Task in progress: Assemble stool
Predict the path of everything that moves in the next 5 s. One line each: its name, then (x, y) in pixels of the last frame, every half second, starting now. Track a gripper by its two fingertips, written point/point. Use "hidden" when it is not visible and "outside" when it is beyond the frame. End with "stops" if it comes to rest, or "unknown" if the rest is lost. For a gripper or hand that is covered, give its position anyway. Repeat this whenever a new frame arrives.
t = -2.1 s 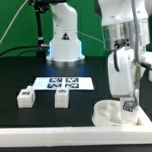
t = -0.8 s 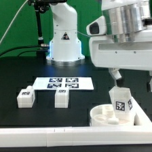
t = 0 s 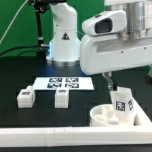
white stool leg: (123, 105) (123, 105) (122, 104) (125, 106) (128, 106) (129, 107) (131, 109) (132, 110) (134, 109) (132, 108) (128, 107)
round white stool seat: (112, 117) (112, 117) (110, 117) (112, 117) (115, 118) (115, 118) (115, 118) (115, 117) (115, 115) (113, 116) (111, 117)
gripper: (117, 90)/(146, 84) (118, 101)/(134, 92) (121, 102)/(133, 97) (121, 102)/(136, 101) (119, 102)/(135, 103) (120, 101)/(133, 104) (126, 101)/(126, 107) (129, 101)/(125, 107) (137, 101)/(129, 106) (140, 100)/(128, 107) (139, 91)/(139, 98)

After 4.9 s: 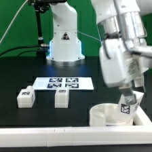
white stool leg: (128, 107) (128, 107) (128, 107) (128, 107) (128, 107) (126, 108) (124, 110) (121, 111) (114, 111) stops
round white stool seat: (111, 117) (111, 117) (111, 117) (111, 117) (111, 117) (112, 117) (113, 117) (114, 117) stops
gripper: (140, 95)/(133, 102) (135, 90)/(146, 95) (126, 87)/outside (120, 89)/outside (120, 98)/(145, 91) (116, 103)/(137, 96) (118, 102)/(133, 98) (113, 101)/(129, 100) (107, 101)/(124, 102) (100, 98)/(130, 100) (93, 82)/(124, 82)

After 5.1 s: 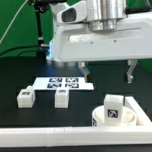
white stool leg: (62, 97) (62, 97) (62, 97) (62, 97) (62, 97) (62, 97) (62, 97) (62, 97) (64, 95) (72, 89) (85, 81)
gripper: (92, 82)/(124, 82) (80, 85)/(110, 84) (65, 88)/(95, 86) (52, 91)/(79, 90) (49, 91)/(74, 90) (46, 96)/(71, 95) (50, 95)/(74, 95) (53, 96)/(69, 97) (55, 97)/(67, 97) (68, 78)/(81, 79) (79, 80)/(91, 81)

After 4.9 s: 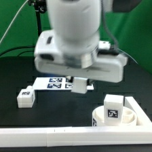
white stool leg: (80, 84) (108, 72) (126, 76) (134, 79) (128, 82) (128, 88) (131, 94) (132, 99) stops
gripper: (71, 83)/(84, 84) (101, 65)/(115, 65) (119, 65)/(135, 65) (126, 69)/(142, 68) (118, 72)/(133, 73) (123, 76)/(139, 76) (125, 84)/(140, 84) (125, 89)/(139, 89) (125, 89)/(140, 89) (118, 90)/(146, 90) (115, 89)/(144, 88)

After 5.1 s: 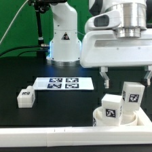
white stool leg: (112, 111) (112, 111) (111, 111) (111, 111) (111, 111) (109, 110) (106, 109) (104, 108) (101, 107) (99, 106) (99, 106)
white stool leg: (132, 99) (132, 98) (130, 98) (130, 98) (130, 98) (129, 99) (128, 100) (128, 101) (127, 103) (124, 103) (124, 103)
gripper: (113, 88)/(142, 87) (112, 88)/(143, 86) (115, 88)/(145, 86) (114, 89)/(144, 87) (117, 94)/(142, 93) (121, 93)/(137, 94) (120, 94)/(131, 97) (120, 94)/(126, 98) (127, 95)/(122, 99) (129, 93)/(122, 99) (127, 77)/(141, 78)

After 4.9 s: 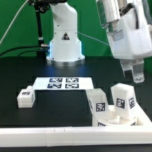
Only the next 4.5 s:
white stool leg: (124, 103) (124, 103) (124, 103) (124, 103) (124, 103) (124, 103) (124, 103) (125, 102) (128, 104) (132, 105)
gripper: (129, 78)/(138, 81) (124, 78)/(144, 78) (121, 82)/outside (120, 85)/(150, 81) (124, 87)/(145, 82) (118, 96)/(140, 90) (119, 98)/(137, 93) (121, 96)/(136, 95) (122, 97)/(139, 100) (124, 97)/(136, 102)

